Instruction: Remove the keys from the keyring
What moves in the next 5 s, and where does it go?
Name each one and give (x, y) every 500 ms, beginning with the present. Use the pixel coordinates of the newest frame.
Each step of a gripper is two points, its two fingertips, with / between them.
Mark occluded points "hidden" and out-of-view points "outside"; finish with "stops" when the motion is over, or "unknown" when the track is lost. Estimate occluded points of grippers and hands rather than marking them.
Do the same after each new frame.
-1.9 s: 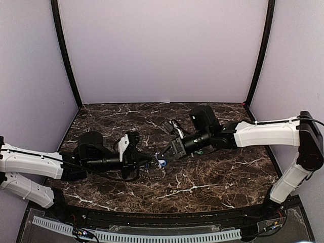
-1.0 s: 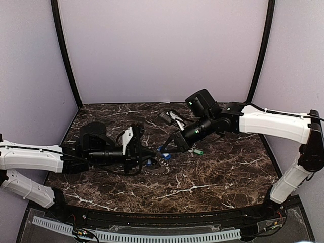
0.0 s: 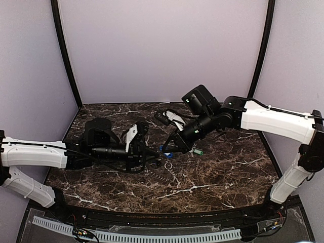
large metal keyring with small rings: (160, 168) (158, 170) (156, 172) (156, 172) (155, 171) (152, 170) (149, 168) (149, 168) (149, 168) (149, 172) (147, 174)
key with blue tag: (167, 153) (165, 157) (164, 161) (163, 162) (161, 161) (159, 159) (157, 157) (155, 157) (153, 156) (154, 160) (152, 163)
left gripper: (159, 154)/(159, 156) (158, 157)/(158, 159) (156, 160)/(156, 162) (156, 161)/(156, 163) (155, 159)/(155, 161) (152, 156)/(152, 158) (149, 153)/(149, 155) (147, 152)/(147, 154) (145, 151)/(145, 153) (143, 152)/(143, 154) (143, 154)/(143, 156)
right gripper: (162, 149)/(163, 151) (161, 153)/(162, 155) (160, 158)/(161, 160) (159, 158)/(160, 160) (157, 157)/(158, 159) (154, 155)/(155, 157) (152, 152)/(153, 154) (155, 153)/(156, 155) (158, 154)/(159, 156) (162, 150)/(162, 153) (154, 149)/(154, 153)

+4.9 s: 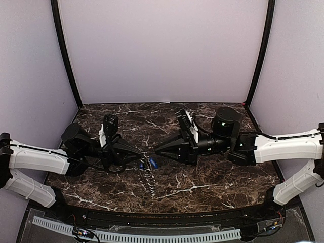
large metal keyring with small rings: (147, 174) (147, 174) (148, 174) (149, 174) (149, 175) (147, 175) (151, 186) stops
key with blue tag: (152, 162) (153, 163) (153, 164) (154, 164) (154, 164) (152, 165) (157, 178) (157, 181) stops
left gripper: (143, 154)/(143, 156) (143, 154)/(143, 156) (143, 154)/(143, 156) (144, 154)/(144, 156) (144, 155)/(144, 157) (144, 155)/(144, 157) (148, 167)/(146, 174) (147, 163)/(147, 173) (151, 165)/(150, 174) stops
right gripper: (154, 149)/(155, 152) (149, 154)/(150, 156) (147, 154)/(148, 158) (147, 154)/(148, 158) (146, 155)/(147, 157) (146, 155)/(147, 158) (150, 171)/(151, 174) (151, 174)/(152, 176) stops

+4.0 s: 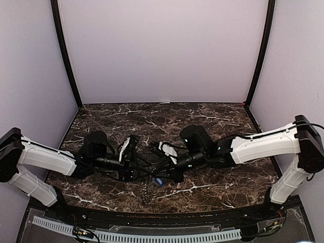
large metal keyring with small rings: (148, 187) (149, 186) (149, 186) (150, 185) (150, 185) (150, 184) (151, 182) (152, 180) (151, 178) (152, 175) (148, 172)
key with blue tag: (158, 181) (158, 181) (158, 180) (158, 180) (158, 180) (157, 180) (157, 179) (157, 177) (157, 173) (156, 171) (154, 166)
left gripper: (151, 165)/(150, 174) (152, 166)/(151, 173) (152, 167)/(151, 173) (152, 168)/(152, 173) (153, 169)/(152, 173) (153, 171)/(153, 173) (153, 170)/(153, 172) (153, 169)/(153, 171) (152, 164)/(152, 166) (152, 161)/(152, 163) (150, 158)/(150, 160)
right gripper: (152, 174)/(153, 176) (153, 173)/(154, 175) (153, 173)/(154, 175) (153, 173)/(154, 175) (154, 173)/(155, 175) (154, 173)/(155, 175) (155, 169)/(157, 173) (157, 165)/(159, 172) (163, 155)/(161, 165) (165, 146)/(160, 156) (160, 149)/(156, 158)

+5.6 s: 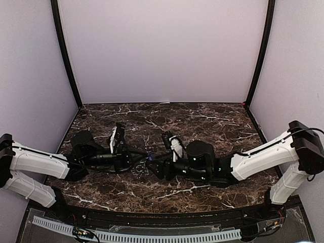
large metal keyring with small rings: (142, 167) (142, 167) (143, 167) (144, 168) (144, 169) (142, 170) (141, 171) (136, 173) (131, 175) (135, 181) (151, 180)
key with blue tag: (150, 158) (150, 160) (149, 161) (150, 164) (150, 166) (148, 166) (146, 165) (143, 166) (140, 168) (141, 170) hidden
left gripper: (148, 154)/(148, 156) (146, 154)/(146, 156) (145, 153)/(145, 155) (145, 155)/(145, 157) (145, 158)/(145, 160) (145, 158)/(145, 160) (144, 157)/(144, 159) (142, 156)/(142, 158) (138, 154)/(138, 156) (140, 157)/(140, 159) (147, 164)/(147, 165)
right gripper: (150, 159)/(148, 165) (152, 159)/(149, 167) (153, 158)/(151, 169) (151, 159)/(150, 168) (149, 160)/(149, 167) (147, 160)/(147, 166) (146, 159)/(145, 165) (143, 161)/(142, 167) (140, 163)/(138, 170) (143, 162)/(141, 169) (156, 157)/(152, 168)

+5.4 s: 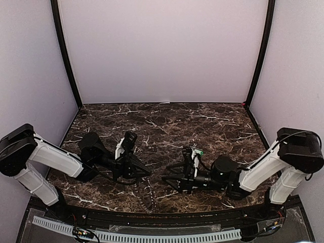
large metal keyring with small rings: (145, 192) (145, 193) (151, 190) (150, 188) (153, 185) (153, 186) stops
left gripper: (151, 173)/(151, 174) (151, 174)/(151, 175) (152, 173)/(152, 175) (150, 166)/(148, 173) (149, 165)/(149, 170) (150, 169)/(150, 172) stops
right gripper: (166, 168)/(162, 178) (152, 172)/(153, 190) (153, 175)/(153, 181) (155, 171)/(155, 174) (155, 170)/(155, 172) (156, 170)/(156, 173) stops

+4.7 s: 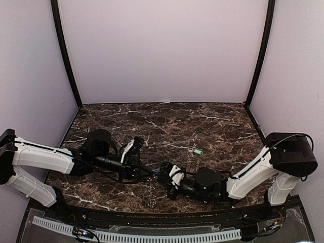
large metal keyring with small rings: (152, 189) (154, 187) (156, 183) (153, 174) (151, 177) (151, 178) (153, 179) (153, 179) (151, 180) (150, 179) (147, 174)
key with blue tag: (157, 174) (159, 170) (158, 164) (153, 156) (153, 158) (152, 158) (151, 159) (153, 162) (153, 165) (153, 167) (159, 163)
left gripper: (153, 173)/(153, 175) (149, 168)/(149, 172) (146, 163)/(145, 170) (146, 163)/(145, 169) (149, 162)/(148, 165) (149, 163)/(148, 165) (148, 164)/(148, 166) (148, 164)/(148, 166) (148, 165)/(147, 167) (147, 165)/(146, 166) (143, 159)/(142, 161)
right gripper: (157, 173)/(157, 176) (158, 170)/(158, 173) (158, 165)/(157, 168) (153, 157)/(152, 160) (152, 158)/(152, 161) (152, 159)/(151, 162) (151, 159)/(151, 162) (153, 160)/(152, 165) (152, 163)/(151, 167) (152, 166)/(152, 168) (159, 161)/(159, 164)

